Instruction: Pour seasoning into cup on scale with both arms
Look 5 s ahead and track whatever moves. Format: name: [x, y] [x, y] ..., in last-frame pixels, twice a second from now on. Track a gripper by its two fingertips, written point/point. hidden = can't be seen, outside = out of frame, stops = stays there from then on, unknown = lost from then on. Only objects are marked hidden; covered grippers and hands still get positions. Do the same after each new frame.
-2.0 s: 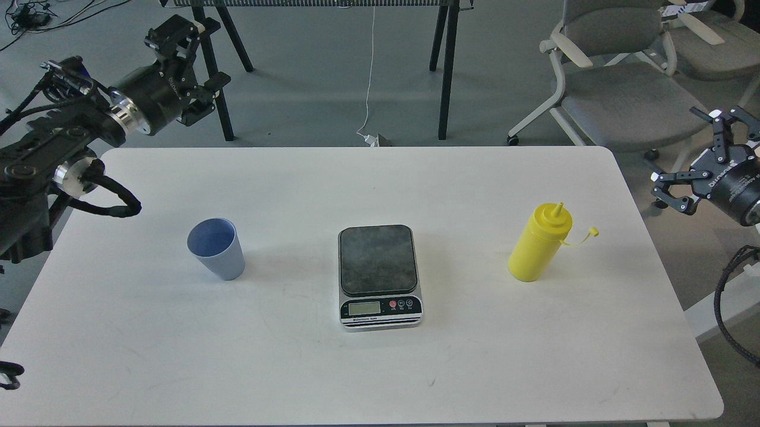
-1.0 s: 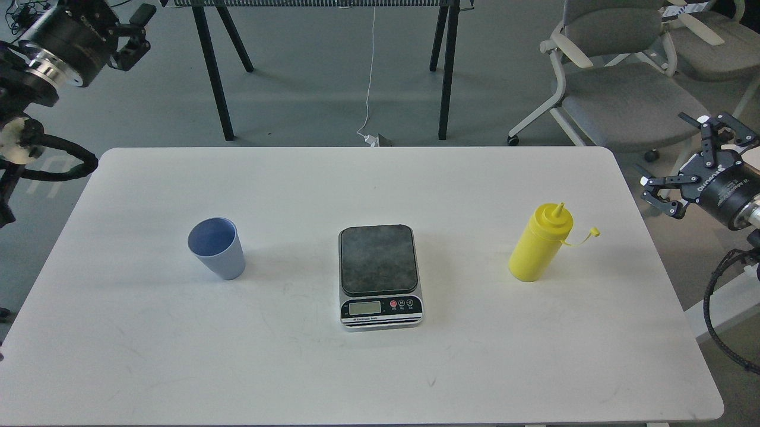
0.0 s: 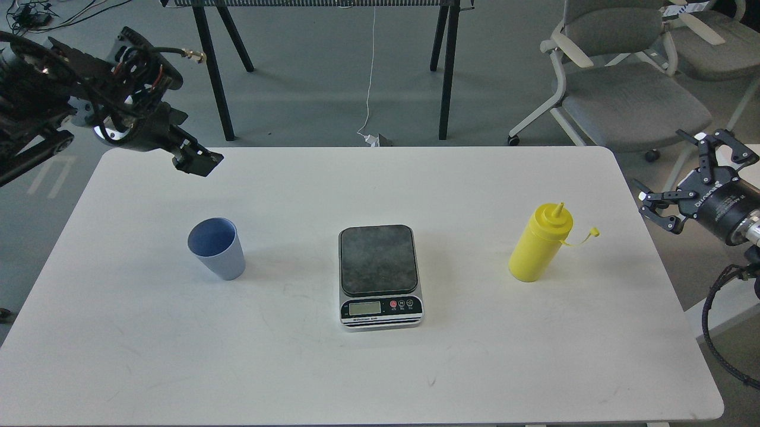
blue cup: [217, 249] [217, 249] [217, 249] [217, 249] [217, 249] [218, 249] [226, 239] [275, 179] [376, 208] [374, 220] [373, 235]
robot's left gripper: [220, 163]/[188, 125] [202, 206]/[175, 167] [217, 229]/[192, 191] [219, 243]/[195, 210] [218, 244]/[199, 218] [217, 239]/[208, 227] [214, 231]/[212, 229] [274, 158]/[272, 156] [378, 197]/[376, 193] [367, 214]/[365, 210] [375, 227]/[373, 222]
robot's right gripper: [682, 132]/[638, 176] [679, 134]/[636, 178] [678, 140]/[635, 183] [680, 141]/[637, 185] [680, 144]/[637, 187] [681, 148]/[638, 191] [681, 153]/[638, 195] [681, 153]/[639, 195] [684, 155]/[642, 197] [685, 159]/[642, 201] [686, 163]/[644, 204]

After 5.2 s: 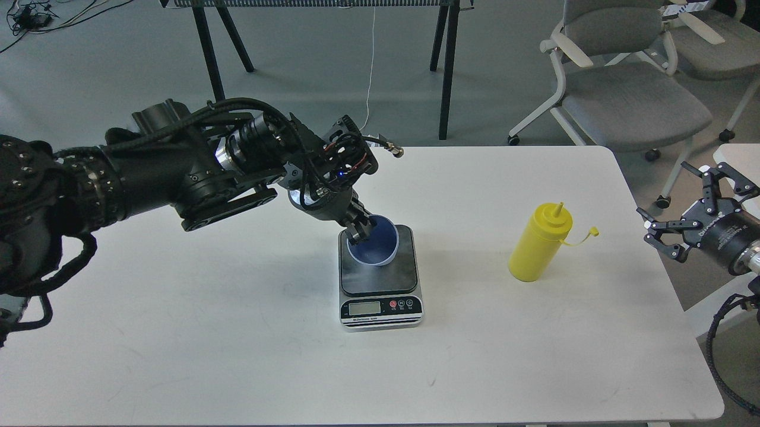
robot's left gripper: [373, 230]/[370, 224] [377, 232]/[367, 211] [377, 185]/[354, 154] [330, 79]/[292, 76] [243, 49]/[219, 76] [208, 68]/[193, 102] [208, 88]/[195, 122] [221, 108]/[207, 140] [215, 118]/[200, 151] [213, 127]/[199, 159] [212, 133]/[198, 165]
robot's right gripper: [686, 164]/[644, 205] [684, 167]/[642, 208] [685, 168]/[643, 209] [698, 149]/[656, 193] [704, 125]/[660, 171] [694, 127]/[651, 173] outside outside/[708, 271] [666, 268]/[613, 285] [602, 260]/[555, 280] [580, 253]/[535, 273]

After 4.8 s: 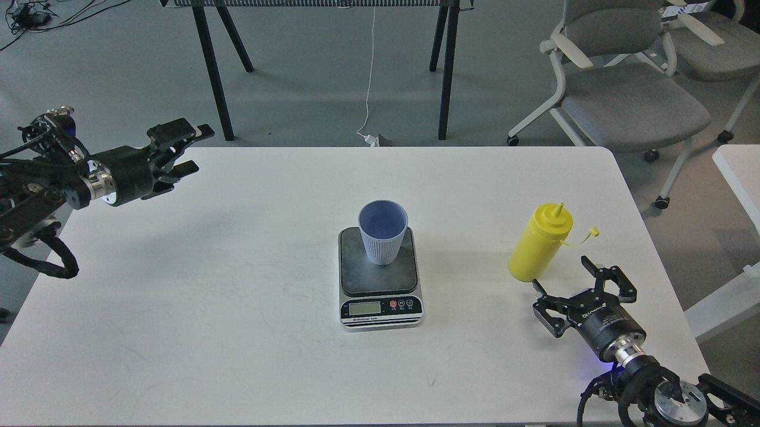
yellow squeeze bottle: [540, 242] [540, 242] [540, 242] [541, 223] [559, 118] [467, 53] [424, 112] [413, 137] [406, 124] [541, 14] [565, 103]
robot's right gripper: [584, 260]/[539, 281] [572, 242]/[528, 263] [559, 233]/[515, 253] [525, 225]/[522, 226] [610, 45]/[608, 47] [437, 44]/[438, 46] [410, 105]/[412, 106] [400, 129]/[402, 130] [394, 128]/[396, 129] outside [558, 93]/[554, 95]

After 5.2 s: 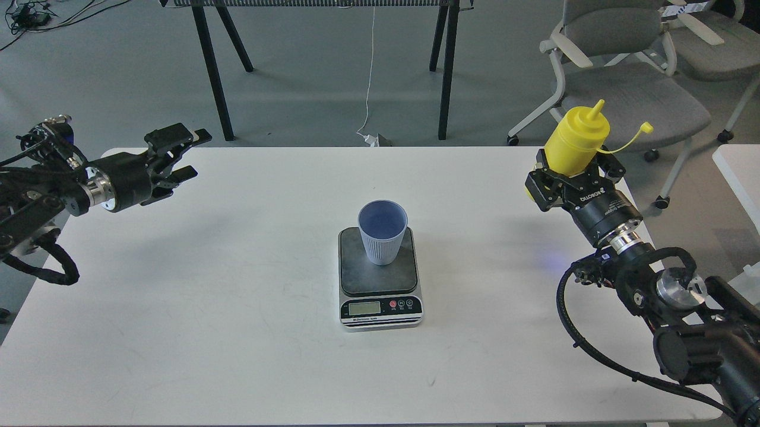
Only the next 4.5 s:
yellow squeeze bottle: [570, 151] [571, 199] [569, 211] [568, 213] [563, 218] [558, 224] [555, 230] [554, 234] stops
robot's right gripper: [552, 143]/[548, 144] [559, 195]/[555, 196] [555, 204]/[549, 206] [557, 203]/[545, 207] [556, 206]/[539, 213] [557, 210]/[531, 221] [561, 211]/[529, 225] [568, 217]/[527, 235] [592, 243]/[550, 262] [674, 250]/[624, 274]

